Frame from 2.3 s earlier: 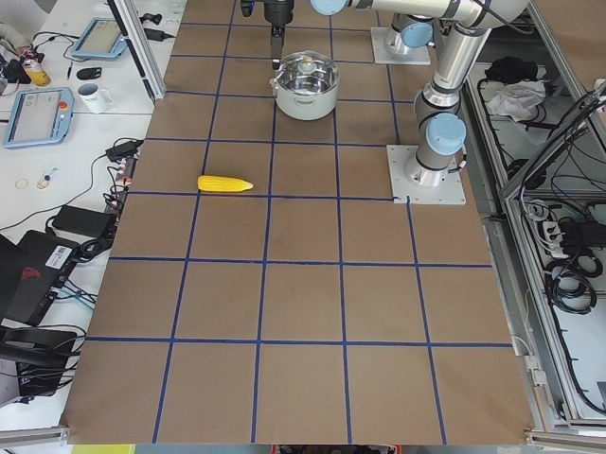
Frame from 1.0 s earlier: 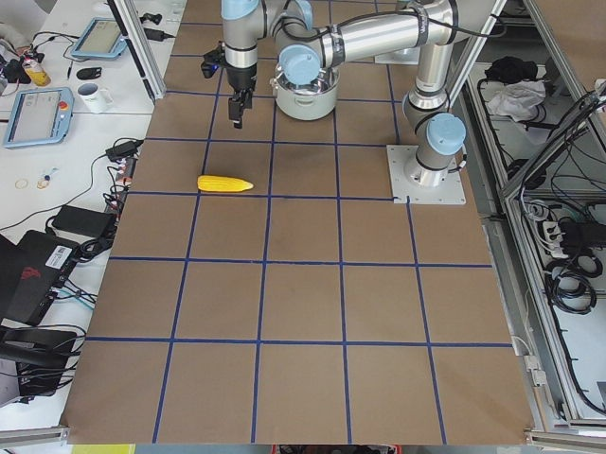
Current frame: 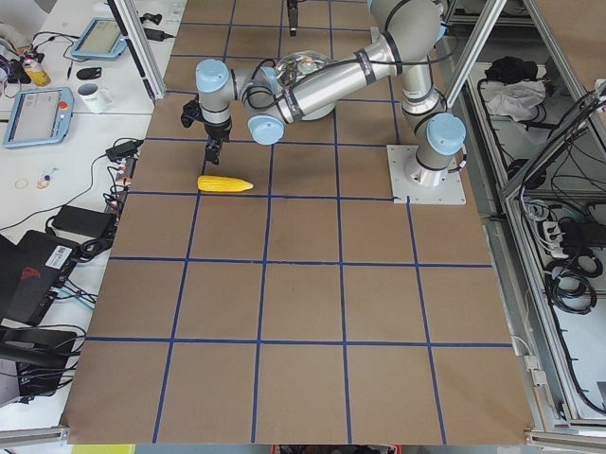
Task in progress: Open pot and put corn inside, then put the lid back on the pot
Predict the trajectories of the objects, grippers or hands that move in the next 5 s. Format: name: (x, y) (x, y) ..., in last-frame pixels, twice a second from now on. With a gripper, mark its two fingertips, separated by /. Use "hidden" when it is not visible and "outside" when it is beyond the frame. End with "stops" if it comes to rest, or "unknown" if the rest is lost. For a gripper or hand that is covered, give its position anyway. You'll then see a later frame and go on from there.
yellow corn cob: (224, 184) (224, 184) (224, 184) (224, 184) (224, 184) (232, 167) (240, 147) (249, 127) (269, 87) (291, 57) (298, 60)
glass pot lid: (307, 72) (307, 72) (307, 72) (307, 72) (307, 72) (305, 54) (303, 34) (301, 14) hidden hidden hidden
robot's left gripper: (217, 165)/(226, 144) (215, 176)/(224, 156) (215, 185)/(224, 165) (211, 189)/(221, 171) (211, 189)/(219, 176) (213, 185)/(217, 179) (218, 168)/(221, 162) (236, 133)/(237, 126) (256, 94)/(257, 88) (279, 61)/(280, 55) (297, 60)/(299, 54)
robot's right gripper: (292, 38)/(291, 24) (297, 62)/(296, 48) (301, 67)/(301, 52) (305, 72)/(306, 57) (305, 72)/(305, 59) (305, 69)/(304, 61) (301, 52)/(302, 44) (299, 15)/(299, 7) outside outside outside

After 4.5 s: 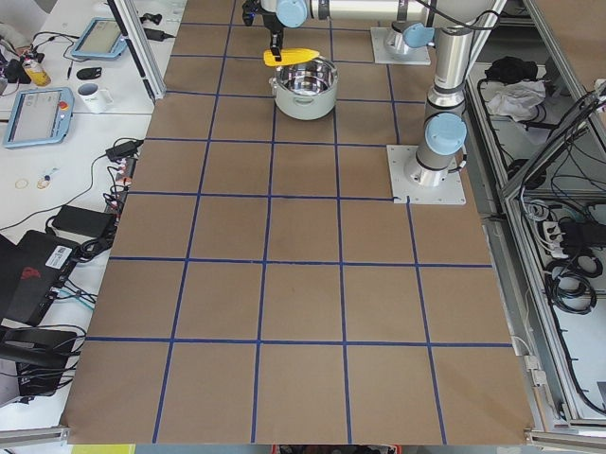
yellow corn cob: (291, 57) (298, 60) (304, 64) (310, 68) (306, 79) (304, 86) stops
glass pot lid: hidden hidden hidden hidden hidden hidden hidden (303, 27) (304, 48) (304, 63) (306, 67)
robot's left gripper: (278, 62)/(279, 56) (297, 60)/(298, 54) (296, 65)/(298, 59) (299, 71)/(301, 66) (298, 74)/(303, 62) (297, 73)/(303, 57) (272, 76)/(276, 60) (257, 90)/(261, 74) (257, 92)/(260, 75) (265, 84)/(266, 65) (271, 82)/(272, 63)
robot's right gripper: outside outside outside outside outside outside outside (301, 21)/(301, 13) (299, 53)/(300, 45) (303, 61)/(303, 52) (304, 63)/(304, 55)

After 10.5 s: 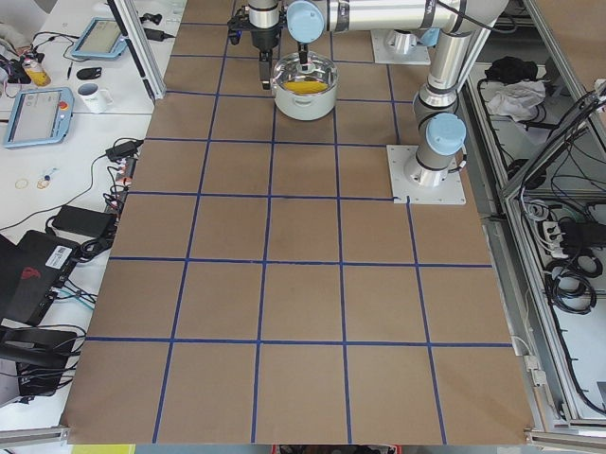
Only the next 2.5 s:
robot's left gripper: (267, 89)/(268, 72) (267, 89)/(268, 72) (268, 84)/(270, 66) (270, 78)/(272, 59) stops
robot's right gripper: (304, 69)/(304, 58) (301, 59)/(301, 45) (298, 20)/(300, 7) outside stops

